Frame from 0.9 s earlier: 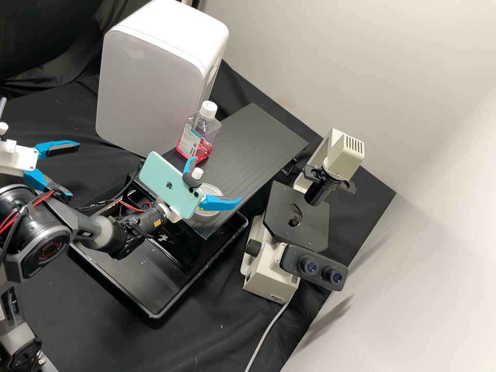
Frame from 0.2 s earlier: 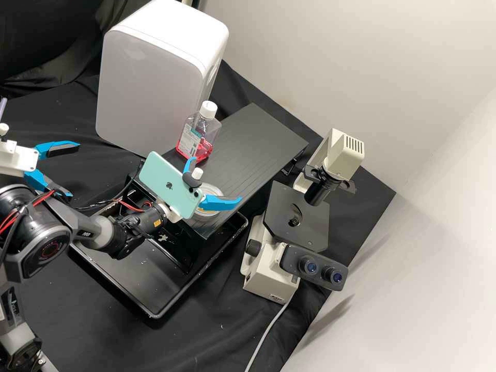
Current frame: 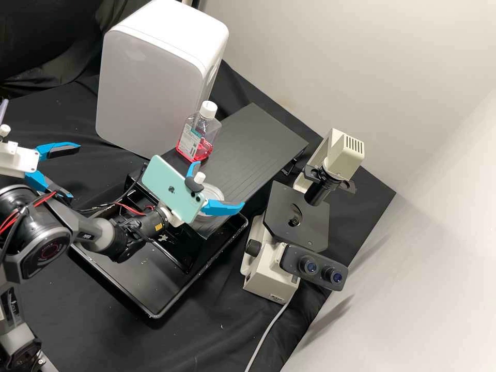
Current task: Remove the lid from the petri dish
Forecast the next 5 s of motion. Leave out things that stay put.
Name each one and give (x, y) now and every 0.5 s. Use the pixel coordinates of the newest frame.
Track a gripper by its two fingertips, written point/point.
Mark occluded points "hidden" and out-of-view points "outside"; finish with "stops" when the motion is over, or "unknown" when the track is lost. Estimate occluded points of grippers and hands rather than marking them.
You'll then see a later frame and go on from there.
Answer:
right gripper: (200, 162)/(245, 203) (201, 171)/(244, 216) (200, 173)/(242, 219) (199, 174)/(239, 222) (198, 176)/(237, 224) (198, 176)/(237, 225) (198, 176)/(237, 226) (197, 175)/(236, 224) (188, 165)/(229, 212) (188, 168)/(230, 214) (193, 173)/(234, 220)

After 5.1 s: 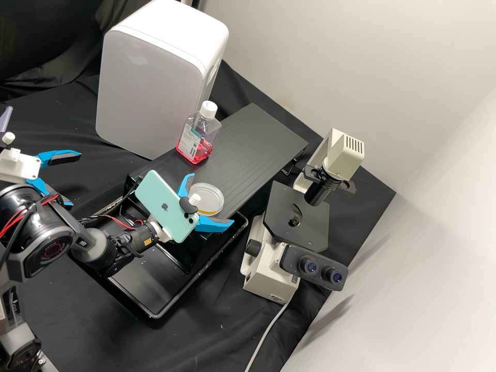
clear petri dish lid: (206, 198) (208, 199) (209, 199) (208, 198) (208, 197) (211, 189) (209, 187) (198, 179) (190, 175) (188, 176) (185, 175)
right gripper: (194, 174)/(234, 221) (197, 175)/(233, 217) (200, 176)/(232, 214) (200, 176)/(230, 211) (199, 175)/(229, 208) (202, 167)/(232, 200) (200, 164)/(230, 197) (187, 157)/(220, 186) (178, 153)/(212, 181) (176, 153)/(210, 181) (173, 153)/(206, 181)

